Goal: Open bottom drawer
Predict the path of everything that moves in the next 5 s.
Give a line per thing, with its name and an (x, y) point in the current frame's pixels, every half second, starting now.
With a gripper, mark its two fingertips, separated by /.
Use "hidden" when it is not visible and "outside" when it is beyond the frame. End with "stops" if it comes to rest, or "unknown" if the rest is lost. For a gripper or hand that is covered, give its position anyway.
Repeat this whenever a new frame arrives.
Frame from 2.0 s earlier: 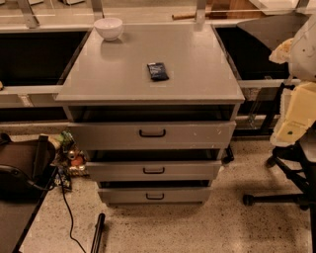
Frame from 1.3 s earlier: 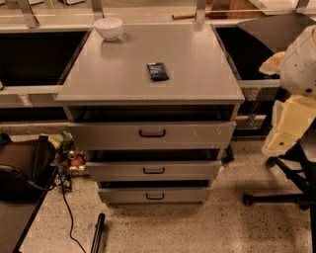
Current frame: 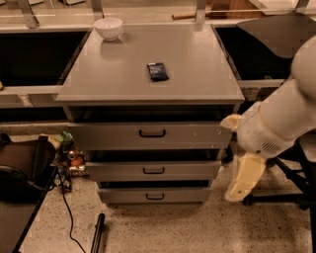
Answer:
robot gripper: (221, 124)/(229, 199) (202, 151)/(214, 219) (190, 175)/(204, 234) (189, 176)/(204, 234) (187, 180)/(204, 233) (184, 184)/(203, 233) (182, 187)/(200, 234) (180, 188)/(198, 233) (177, 192)/(195, 234) (176, 194)/(193, 234) (175, 194)/(192, 234)

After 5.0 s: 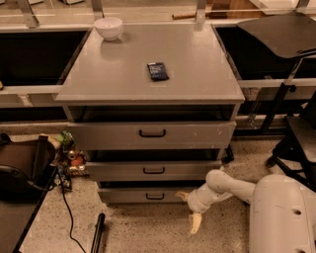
robot gripper: (175, 194)/(192, 234) (176, 190)/(189, 230) (177, 186)/(187, 226) (177, 184)/(185, 221) (175, 186)/(181, 216) (174, 203)/(176, 215) (173, 212)/(174, 214) (175, 208)/(176, 211) (178, 202)/(178, 205) (177, 189)/(181, 215) (178, 183)/(184, 220)

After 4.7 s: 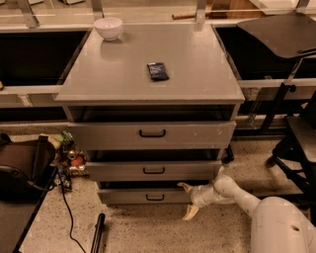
gray drawer with black handle: (155, 193) (155, 193) (155, 193) (155, 193) (155, 194) (155, 196) (155, 200) stops
robot gripper: (178, 184)/(184, 219) (178, 183)/(184, 221) (178, 183)/(183, 221) (178, 183)/(180, 221) (178, 186)/(178, 215) (177, 192)/(177, 210) (177, 202)/(178, 208) (176, 204)/(177, 210) (176, 199)/(177, 212) (176, 191)/(178, 218) (178, 186)/(181, 225)

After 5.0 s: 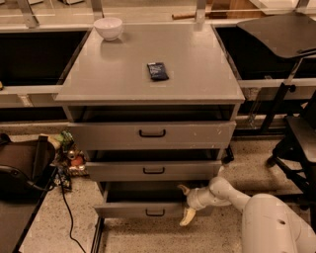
gray drawer with black handle: (155, 201) (155, 201) (155, 202) (154, 203) (154, 205) (154, 207) (154, 209) (154, 210) (154, 211) stops
robot gripper: (178, 186)/(181, 225) (176, 196)/(184, 235) (176, 203)/(183, 241) (175, 206)/(178, 231) (175, 210)/(176, 223) (175, 216)/(177, 225) (175, 219)/(177, 227) (175, 222)/(177, 229) (174, 225)/(177, 232) (174, 228)/(176, 235) (174, 229)/(176, 236)

